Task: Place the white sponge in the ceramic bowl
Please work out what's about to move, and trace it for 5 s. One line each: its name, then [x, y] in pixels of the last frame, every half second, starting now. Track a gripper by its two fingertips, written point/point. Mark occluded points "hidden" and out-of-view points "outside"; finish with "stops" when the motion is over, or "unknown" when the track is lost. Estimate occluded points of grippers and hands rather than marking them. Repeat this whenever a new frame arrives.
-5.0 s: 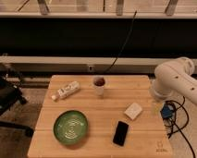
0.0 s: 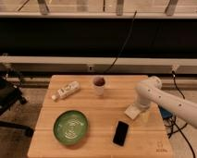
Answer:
white sponge: [133, 111] [134, 112] [135, 113] [135, 115] [136, 116] [137, 117] [138, 118] [138, 119] [139, 120] [140, 121] [140, 122]
robot's right gripper: [143, 123]/[132, 106] [144, 124]/[132, 107] [144, 124]/[132, 108] [145, 125]/[133, 108] [145, 125]/[133, 109] [146, 126]/[133, 110] [147, 127]/[133, 110] [146, 126]/[135, 113] [147, 127]/[134, 112] [147, 127]/[136, 114] [147, 126]/[138, 115]

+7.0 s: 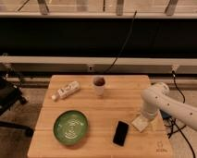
white sponge: [141, 123] [141, 123] [141, 123] [141, 124] [141, 124] [141, 124] [141, 121] [137, 120] [127, 121] [114, 125] [98, 128]
robot's right gripper: [152, 132]/[136, 115] [151, 132]/[135, 115] [151, 131]/[135, 114] [150, 130]/[137, 116] [145, 124]/[141, 120] [145, 122]/[144, 121] [144, 120]/[143, 118] [142, 118]/[141, 117] [130, 118]/[129, 117] [117, 122]/[116, 121] [101, 125]/[100, 125]

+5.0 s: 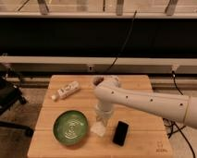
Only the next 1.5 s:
white sponge: [98, 128] [87, 132] [75, 135] [71, 133]
robot's right gripper: [101, 125]/[100, 125] [89, 128]/[88, 127] [76, 132]/[74, 131] [71, 130]/[70, 130]

